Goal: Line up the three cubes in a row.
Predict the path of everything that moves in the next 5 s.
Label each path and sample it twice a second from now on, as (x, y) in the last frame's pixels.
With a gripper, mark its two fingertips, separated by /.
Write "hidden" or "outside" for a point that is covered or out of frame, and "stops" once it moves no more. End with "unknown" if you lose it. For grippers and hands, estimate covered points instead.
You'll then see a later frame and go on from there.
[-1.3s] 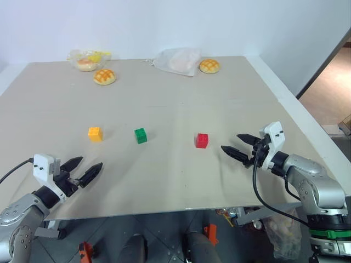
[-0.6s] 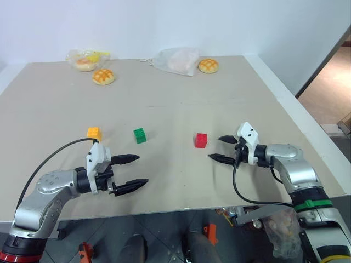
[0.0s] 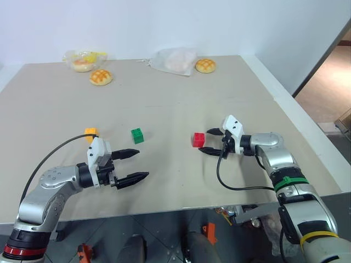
red cube: (199, 140) (195, 148) (191, 156) (189, 162) (191, 159) (194, 157) stops
left gripper: (140, 151)/(149, 173) (137, 152)/(146, 173) (133, 153)/(143, 172) (131, 155)/(141, 173) (131, 154)/(141, 172) (131, 154)/(142, 171) (124, 152)/(137, 165) (119, 146)/(134, 156) (122, 134)/(137, 144) (128, 131)/(140, 140) (132, 132)/(138, 136)
right gripper: (206, 131)/(198, 149) (201, 140)/(194, 157) (195, 149)/(190, 165) (191, 156)/(188, 170) (193, 152)/(192, 170) (195, 149)/(196, 170) (199, 137)/(200, 161) (195, 130)/(194, 157) (186, 138)/(183, 165) stops

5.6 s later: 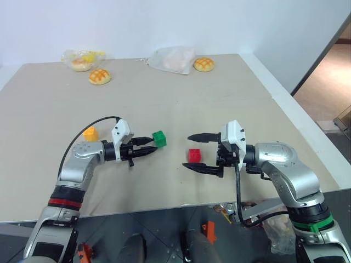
green cube: (159, 139) (162, 147) (165, 155) stops
yellow cube: (91, 134) (91, 134) (91, 134) (91, 134) (91, 134) (91, 134) (91, 134) (91, 134) (91, 133) (97, 132) (123, 131)
left gripper: (154, 139)/(157, 148) (157, 146)/(160, 155) (160, 152)/(163, 162) (160, 153)/(163, 165) (159, 146)/(161, 166) (123, 144)/(133, 160) (94, 142)/(113, 144) (76, 145)/(97, 141) (83, 136)/(103, 133) (91, 132)/(106, 131) (118, 129)/(133, 134)
right gripper: (187, 138)/(182, 164) (198, 136)/(192, 162) (209, 134)/(203, 159) (212, 134)/(206, 158) (211, 133)/(205, 157) (209, 125)/(203, 150) (184, 130)/(182, 158) (182, 132)/(179, 159) (184, 132)/(181, 158) (185, 114)/(178, 138) (188, 113)/(180, 136)

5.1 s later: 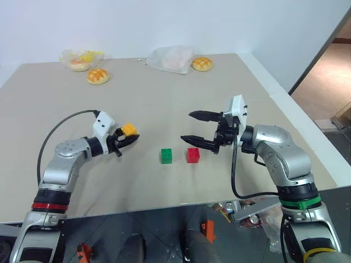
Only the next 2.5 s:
yellow cube: (129, 131) (135, 155) (138, 153) (134, 156) (132, 159) (132, 159)
left gripper: (125, 128)/(139, 135) (136, 151)/(144, 163) (139, 148)/(146, 161) (139, 151)/(143, 164) (132, 153)/(134, 167) (99, 160)/(104, 174)
right gripper: (188, 114)/(180, 137) (194, 117)/(185, 140) (195, 117)/(186, 140) (196, 118)/(187, 141) (197, 118)/(188, 140) (202, 113)/(193, 136)

